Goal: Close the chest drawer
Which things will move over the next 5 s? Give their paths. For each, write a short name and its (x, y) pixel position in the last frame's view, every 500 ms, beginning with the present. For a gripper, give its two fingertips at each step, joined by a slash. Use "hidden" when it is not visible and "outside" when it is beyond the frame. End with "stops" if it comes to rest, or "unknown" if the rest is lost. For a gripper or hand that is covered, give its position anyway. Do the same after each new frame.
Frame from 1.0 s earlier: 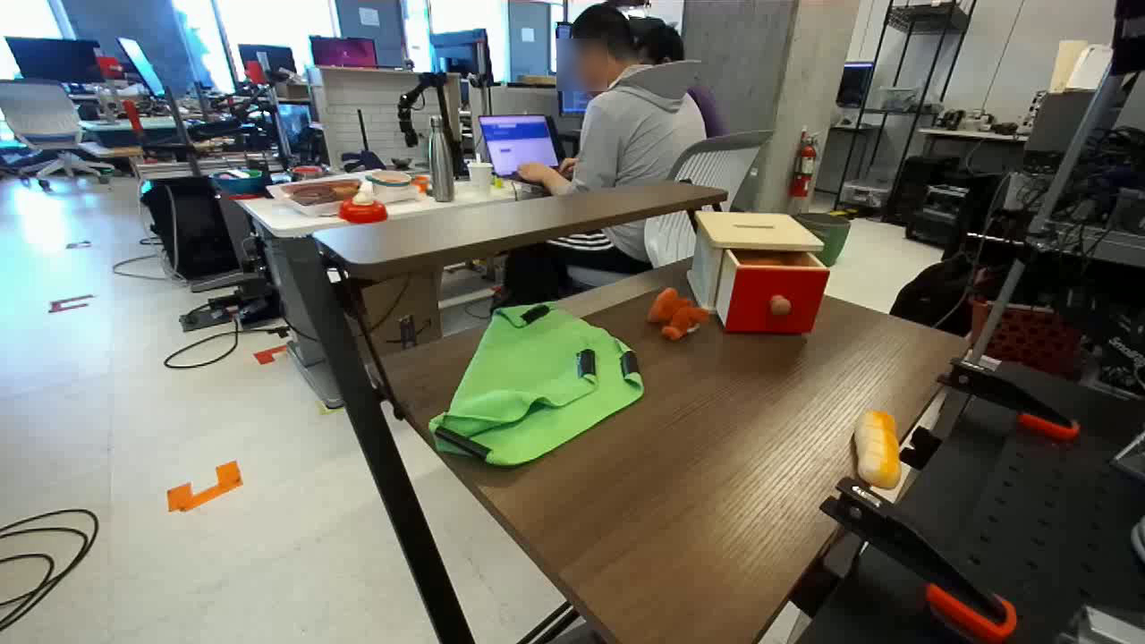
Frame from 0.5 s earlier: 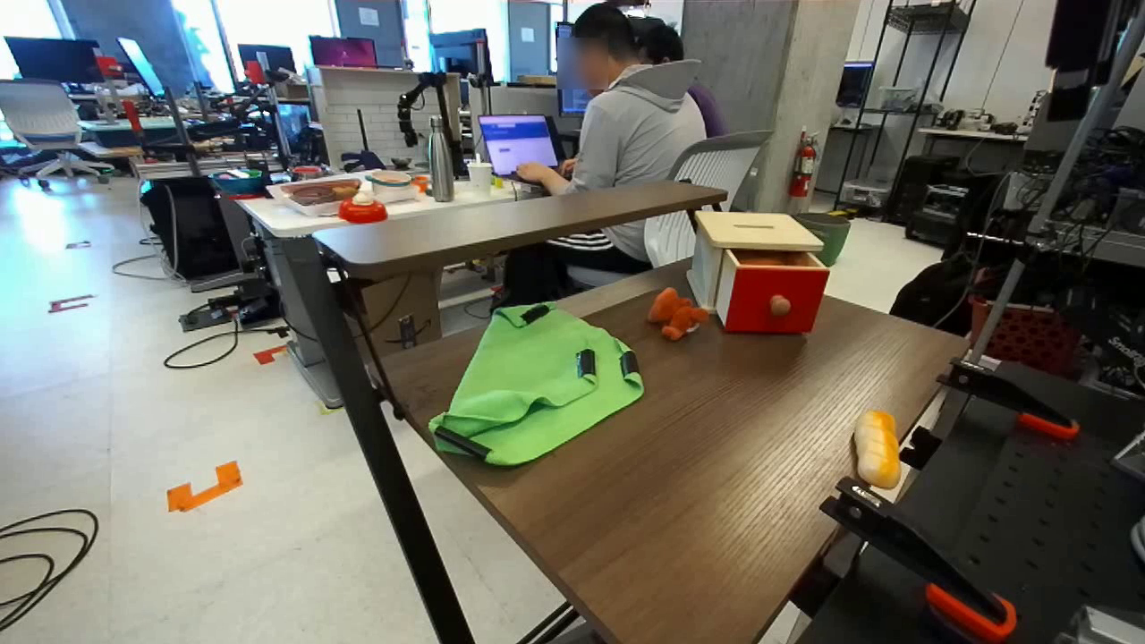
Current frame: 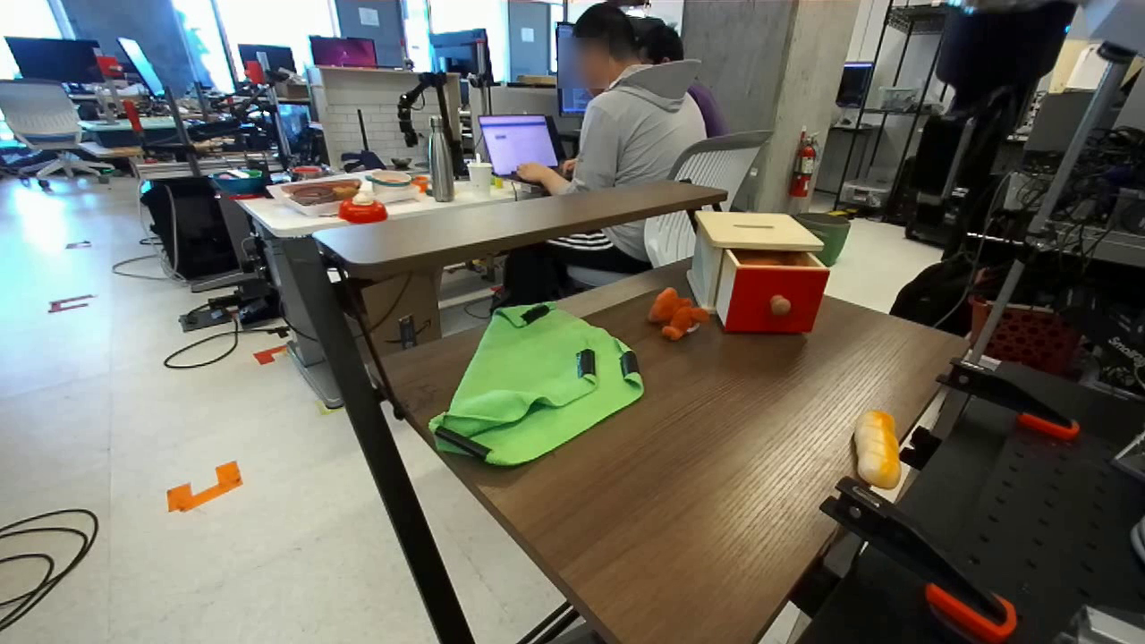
gripper: (973, 178)/(930, 220) (904, 225)/(864, 264) (851, 272)/(808, 305) (845, 289)/(803, 322) (841, 299)/(794, 327) (826, 304)/(772, 318) (796, 314)/(731, 306) (804, 298)/(739, 288) (819, 296)/(755, 289) (821, 287)/(757, 280) (809, 280)/(747, 274)

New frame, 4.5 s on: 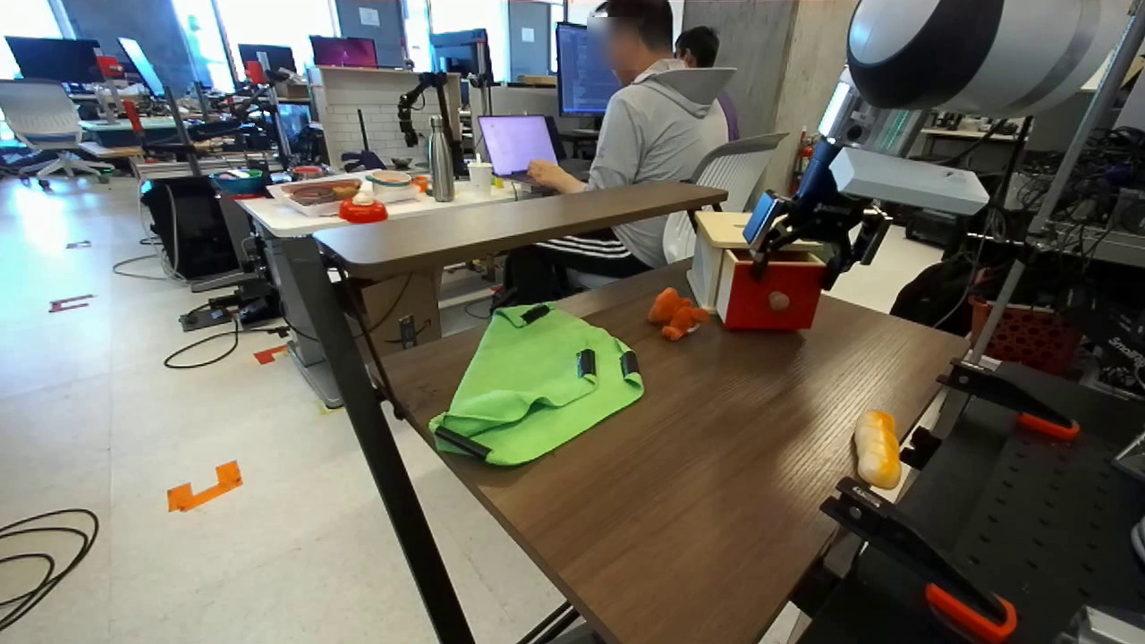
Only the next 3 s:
gripper: (820, 286)/(756, 279) (809, 281)/(747, 274) (803, 286)/(742, 281) (801, 278)/(740, 273) (800, 292)/(740, 290) (818, 318)/(759, 324) (837, 327)/(780, 339)

